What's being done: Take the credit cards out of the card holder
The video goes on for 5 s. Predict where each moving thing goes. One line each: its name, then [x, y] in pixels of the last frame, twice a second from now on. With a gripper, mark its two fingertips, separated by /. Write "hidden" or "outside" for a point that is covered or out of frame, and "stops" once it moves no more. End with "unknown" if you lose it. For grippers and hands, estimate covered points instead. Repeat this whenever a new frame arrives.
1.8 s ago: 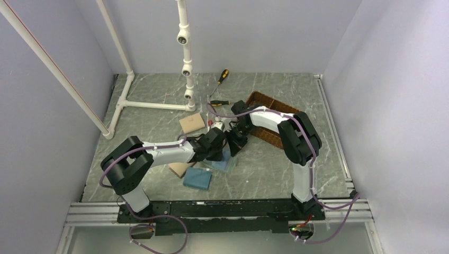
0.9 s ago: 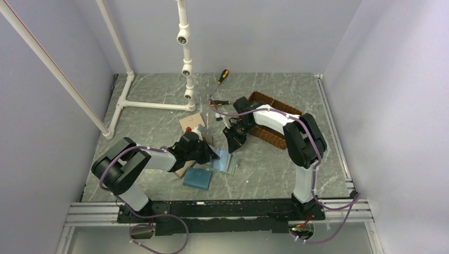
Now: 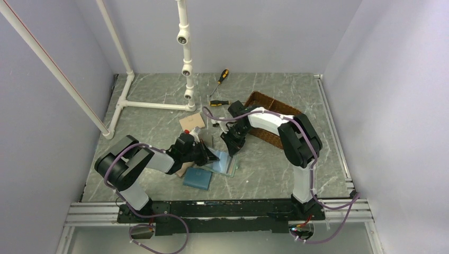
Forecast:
dark blue wallet: [197, 179] [197, 179] [196, 181] [196, 185] stops
robot's right gripper: [230, 156]/[231, 155] [227, 157]/[228, 156] [223, 156]/[224, 155] [218, 157]/[219, 155] [216, 158]/[217, 156] [221, 155]/[225, 151] [226, 156]/[229, 151] [226, 159]/[229, 155] [225, 159]/[228, 156] [224, 159]/[226, 157] [224, 160]/[224, 160]

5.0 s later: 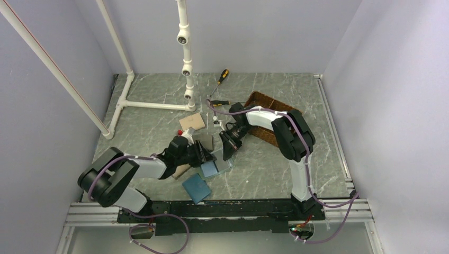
light green card holder: [215, 164] [217, 157] [217, 159] [217, 158] [217, 157] [218, 155] [220, 156] [220, 156] [220, 156] [219, 157] [217, 158]
black credit card: [220, 161] [222, 154] [222, 156] [222, 155] [222, 154] [223, 153] [222, 155] stops
robot's left gripper: [209, 160]/[214, 157] [197, 151]/[207, 147] [211, 154]/[219, 150] [214, 154]/[221, 151] [217, 152]/[220, 151] [218, 152]/[218, 152] [220, 153]/[221, 153] [220, 153]/[221, 152] [220, 153]/[220, 153] [218, 156]/[218, 156] [217, 161]/[217, 161]
robot's right gripper: [224, 159]/[224, 159] [226, 154]/[226, 154] [226, 153]/[226, 153] [225, 153]/[225, 153] [225, 152]/[225, 152] [227, 152]/[227, 152] [226, 154]/[226, 154] [225, 154]/[225, 154] [225, 154]/[225, 154] [228, 154]/[230, 154] [230, 156]/[233, 153]

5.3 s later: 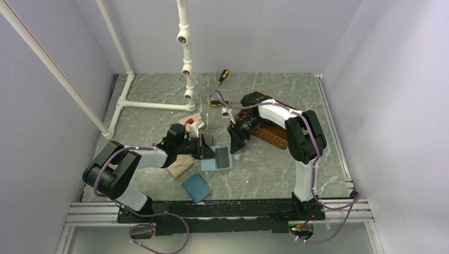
black credit card: [222, 158] [224, 166] [223, 165] [220, 165] [218, 165] [213, 163] [212, 162] [216, 160] [218, 158] [222, 154] [240, 131]
robot's left gripper: [217, 156]/[217, 156] [218, 163]/[218, 163] [218, 163]/[218, 163] [216, 163]/[216, 163] [211, 163]/[211, 163] [208, 161]/[208, 161] [207, 160]/[207, 160] [211, 159]/[211, 159] [213, 157]/[213, 157] [202, 150]/[212, 152] [193, 139]/[208, 139]
robot's right gripper: [231, 153]/[233, 147] [232, 156]/[233, 149] [231, 161]/[231, 159] [231, 160]/[231, 160] [231, 160]/[231, 160] [233, 159]/[233, 159] [235, 159]/[235, 154] [226, 160]/[225, 153] [223, 161]/[222, 158] [226, 158]/[226, 158] [245, 132]/[245, 132]

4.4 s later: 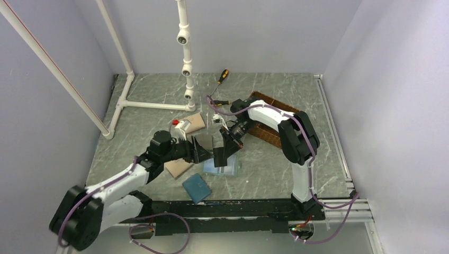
black credit card: [220, 156] [237, 134] [250, 116] [252, 112] stops
robot's left gripper: [205, 153]/[213, 155] [193, 140]/[207, 140] [191, 125]/[207, 130] [181, 129]/[199, 137] stops
robot's right gripper: [224, 159]/[224, 159] [242, 136]/[242, 136] [256, 115]/[256, 115] [261, 106]/[261, 106] [259, 115]/[262, 106] [256, 109]/[257, 107] [255, 102]/[255, 102] [256, 103]/[256, 103] [256, 106]/[256, 106] [256, 98]/[256, 98] [256, 104]/[256, 104]

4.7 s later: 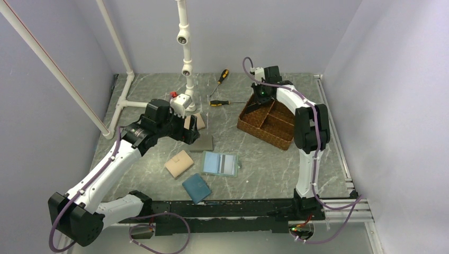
robot's left gripper: [182, 128]/[199, 135] [182, 128]/[199, 135] [194, 134]/[208, 139] [213, 159]/[231, 163] [216, 163]/[233, 168] [217, 162]/[234, 167] [212, 158]/[231, 162] [211, 160]/[230, 164] [217, 162]/[236, 168] [216, 163]/[233, 169] [208, 168]/[225, 174]
robot's right gripper: [256, 102]/[256, 102] [256, 110]/[256, 110] [251, 109]/[253, 107] [250, 146]/[252, 133] [250, 145]/[253, 132] [250, 145]/[253, 133] [250, 145]/[253, 133] [250, 145]/[253, 133] [250, 146]/[253, 134] [250, 146]/[253, 134] [256, 145]/[259, 133]

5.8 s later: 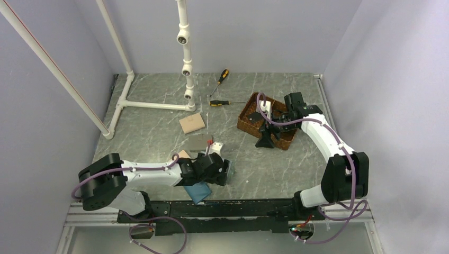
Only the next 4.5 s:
robot's left gripper: [209, 173]/[226, 178] [210, 174]/[227, 179] [212, 162]/[229, 168] [213, 159]/[228, 164] [215, 161]/[231, 167] [217, 162]/[228, 166] [216, 162]/[227, 163] [219, 162]/[228, 162] stops
robot's right gripper: [256, 145]/[258, 132] [254, 147]/[256, 133] [251, 151]/[252, 137] [251, 151]/[253, 138] [251, 151]/[253, 139] [251, 152]/[253, 139] [247, 155]/[248, 144] [236, 152]/[236, 151] [228, 152]/[228, 152] [226, 155]/[226, 155]

